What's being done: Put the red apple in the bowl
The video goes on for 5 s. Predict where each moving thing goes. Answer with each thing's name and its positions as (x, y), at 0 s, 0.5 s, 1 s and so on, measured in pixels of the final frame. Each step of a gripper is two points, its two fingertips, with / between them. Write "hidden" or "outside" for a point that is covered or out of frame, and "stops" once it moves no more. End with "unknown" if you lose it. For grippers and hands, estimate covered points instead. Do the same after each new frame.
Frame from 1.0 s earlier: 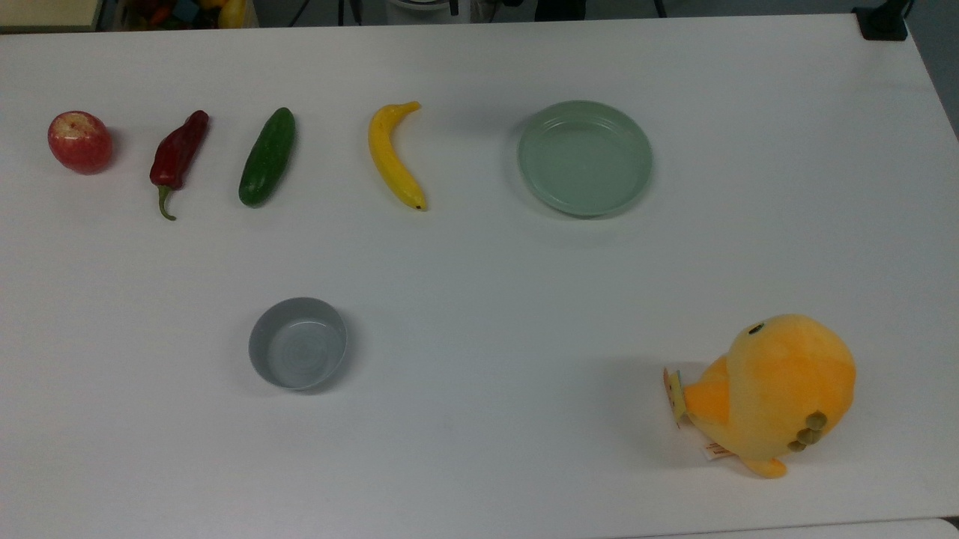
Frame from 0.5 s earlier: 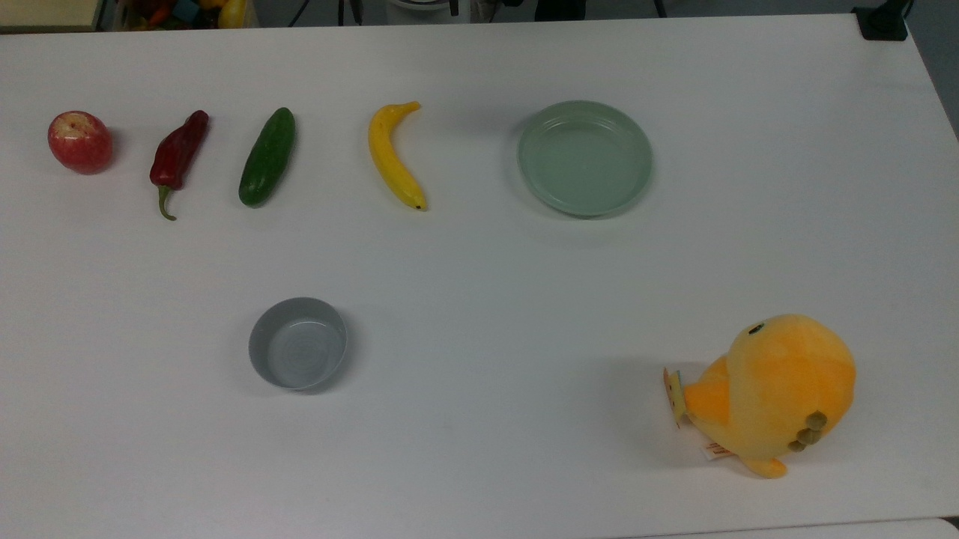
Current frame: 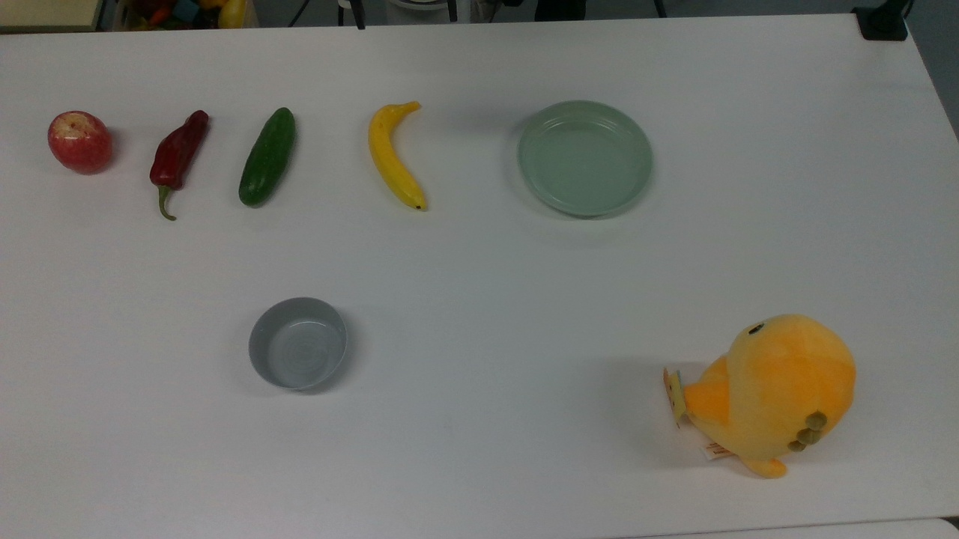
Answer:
red apple: (81, 142) (81, 142) (81, 142) (81, 142) (81, 142) (81, 142) (81, 142) (82, 144) (78, 141) (70, 127) (111, 134)
gripper: (364, 23)/(447, 16) (329, 27)/(409, 21) (197, 17)/(275, 12) (96, 38)/(174, 38) (44, 70)/(117, 69) (42, 114)/(112, 116) (41, 130)/(110, 134) (56, 143)/(113, 146) (54, 142)/(110, 145) (36, 125)/(99, 127) (69, 127)/(137, 130)

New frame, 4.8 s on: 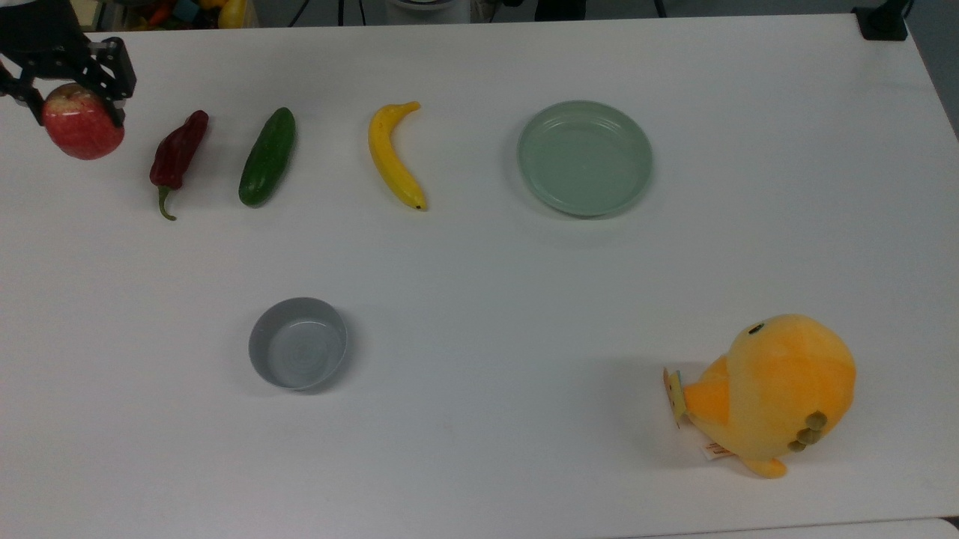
red apple: (82, 121) (160, 157) (222, 235) (268, 298) (288, 332) (292, 335) (295, 352) (301, 338) stops
gripper: (50, 121)/(116, 122) (122, 153)/(190, 155) (197, 222)/(263, 226) (237, 301)/(301, 305) (258, 330)/(319, 334) (262, 334)/(322, 337) (256, 331)/(327, 335) (249, 326)/(323, 330) (232, 245)/(312, 249) (212, 89)/(293, 96) outside

